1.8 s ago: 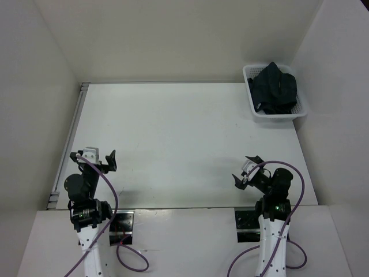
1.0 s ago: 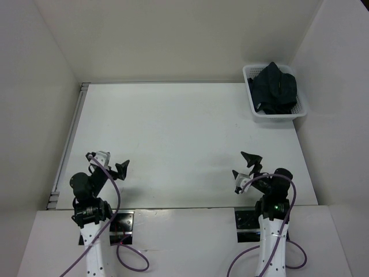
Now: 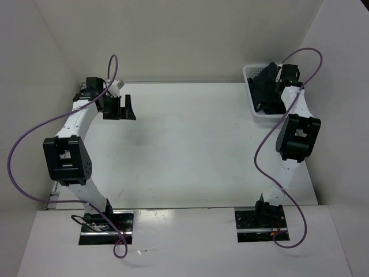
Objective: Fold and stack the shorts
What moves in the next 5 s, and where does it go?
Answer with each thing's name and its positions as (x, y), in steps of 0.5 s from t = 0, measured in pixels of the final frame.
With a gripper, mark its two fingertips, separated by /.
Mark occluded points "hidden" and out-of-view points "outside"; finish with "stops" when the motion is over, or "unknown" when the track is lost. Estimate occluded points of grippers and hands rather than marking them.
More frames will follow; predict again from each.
dark shorts: (273, 91) (273, 91) (268, 76) (238, 67) (187, 93) (168, 134) (168, 134) (178, 125) (179, 105) (174, 100) (176, 91)
robot's left gripper: (121, 118)/(136, 118) (123, 121)/(138, 121) (120, 119)/(136, 120) (110, 104)/(129, 107) (106, 120)/(125, 122) (129, 157)/(146, 165) (136, 158)/(149, 165) (136, 151)/(136, 151) (114, 83)/(114, 83) (117, 109)/(117, 109) (98, 48)/(98, 48)
robot's right gripper: (266, 100)/(284, 101) (276, 102)/(287, 102) (273, 88)/(273, 88) (252, 0)/(252, 0) (204, 86)/(204, 86) (214, 127)/(214, 127) (213, 127)/(213, 127) (213, 112)/(213, 112) (224, 60)/(224, 60) (221, 102)/(221, 102) (228, 40)/(228, 40)

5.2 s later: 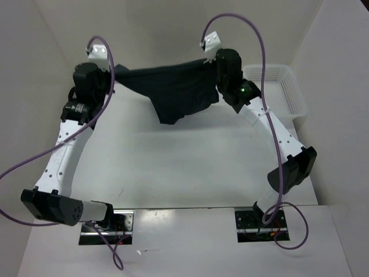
dark shorts: (178, 87) (173, 138) (169, 154) (168, 154) (168, 154) (169, 156) (170, 156) (170, 156) (170, 156) (167, 156) (166, 157)
robot's left gripper: (105, 77)/(105, 77) (121, 168)/(121, 168) (112, 181)/(124, 187) (118, 146)/(132, 149) (118, 142)/(131, 144) (121, 142)/(122, 142) (126, 104)/(141, 107) (144, 107)/(157, 110) (148, 120)/(148, 120) (126, 131)/(131, 132) (127, 107)/(141, 109)
robot's right gripper: (224, 62)/(224, 62) (224, 153)/(224, 153) (226, 184)/(223, 166) (213, 146)/(219, 133) (209, 176)/(209, 171) (215, 183)/(215, 183) (194, 159)/(199, 139) (214, 127)/(226, 120) (213, 130)/(222, 126) (215, 127)/(216, 126) (203, 129)/(204, 128)

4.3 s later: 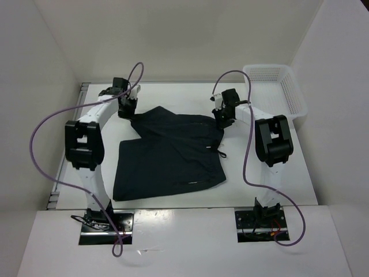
dark shorts: (168, 155) (166, 157) (165, 158) (164, 159) (162, 150) (161, 155) (161, 156) (161, 156) (161, 156) (161, 154) (163, 144)
robot's left gripper: (134, 120)/(134, 120) (122, 134)/(136, 136) (135, 119)/(147, 120) (145, 125)/(145, 125) (135, 98)/(135, 98) (126, 151)/(137, 154) (125, 130)/(137, 131) (131, 121)/(142, 122) (132, 123)/(140, 124) (134, 119)/(134, 119) (118, 83)/(118, 83)
robot's right gripper: (218, 129)/(219, 128) (201, 130)/(202, 129) (204, 128)/(205, 127) (206, 125)/(207, 124) (204, 113)/(205, 112) (200, 130)/(201, 129) (200, 130)/(201, 129) (200, 130)/(200, 130) (200, 131)/(200, 130) (201, 126)/(202, 125) (212, 113)/(213, 112)

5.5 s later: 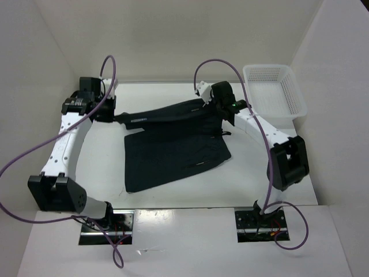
dark shorts: (174, 145) (174, 156) (174, 159) (177, 160) (179, 160) (179, 160) (179, 160) (179, 143) (182, 144) (184, 151) (186, 154)
robot's left gripper: (114, 119)/(114, 119) (118, 161)/(118, 161) (117, 149)/(117, 149) (121, 158)/(121, 158) (123, 162)/(123, 162) (123, 162)/(123, 162) (123, 162)/(123, 162) (130, 100)/(130, 100) (138, 144)/(138, 144) (138, 156)/(138, 156) (137, 173)/(137, 173)
robot's right gripper: (219, 108)/(219, 107) (219, 151)/(219, 150) (221, 142)/(221, 141) (222, 148)/(222, 145) (223, 150)/(229, 138) (221, 158)/(223, 153) (218, 159)/(218, 159) (226, 102)/(226, 102) (231, 123)/(231, 123) (234, 135)/(234, 135) (237, 147)/(237, 147)

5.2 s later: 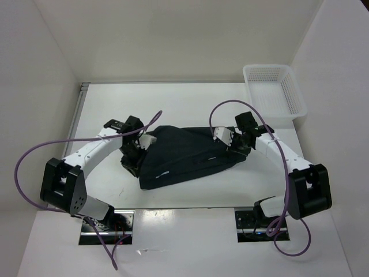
dark shorts: (187, 155) (187, 155) (187, 155) (186, 155) (185, 155) (186, 156) (186, 156) (186, 156) (187, 153) (186, 144) (184, 144)
robot's left gripper: (137, 176)/(138, 177) (135, 177)/(138, 179) (138, 158)/(142, 159) (143, 161)/(146, 162) (142, 163)/(145, 164) (138, 163)/(142, 164) (135, 138)/(140, 139) (142, 146)/(147, 147) (146, 148)/(146, 148) (141, 146)/(141, 146) (131, 136)/(138, 138)
robot's right gripper: (239, 153)/(240, 149) (226, 128)/(229, 121) (200, 141)/(200, 141) (199, 153)/(199, 153) (203, 168)/(203, 168) (207, 170)/(207, 170) (216, 119)/(225, 112) (216, 133)/(224, 127) (220, 129)/(220, 129) (222, 110)/(227, 108) (224, 106)/(236, 101)

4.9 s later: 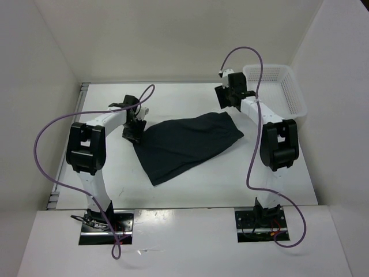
dark shorts: (184, 144) (184, 144) (187, 149) (184, 149) (175, 137) (172, 139) (170, 140) (170, 140) (167, 144) stops
robot's left gripper: (133, 141)/(140, 143) (155, 160)/(163, 166) (158, 182)/(162, 185) (156, 184)/(156, 184) (133, 155)/(133, 155) (126, 159)/(130, 162) (133, 153)/(139, 156) (155, 147)/(160, 150) (147, 167)/(152, 171) (163, 136)/(169, 140) (159, 143)/(164, 146)
robot's right gripper: (222, 103)/(234, 99) (226, 136)/(238, 129) (228, 145)/(239, 138) (224, 147)/(236, 141) (219, 145)/(231, 139) (212, 123)/(224, 117) (209, 125)/(222, 120) (211, 135)/(223, 133) (210, 132)/(217, 132) (207, 132)/(214, 132) (209, 132)/(209, 132)

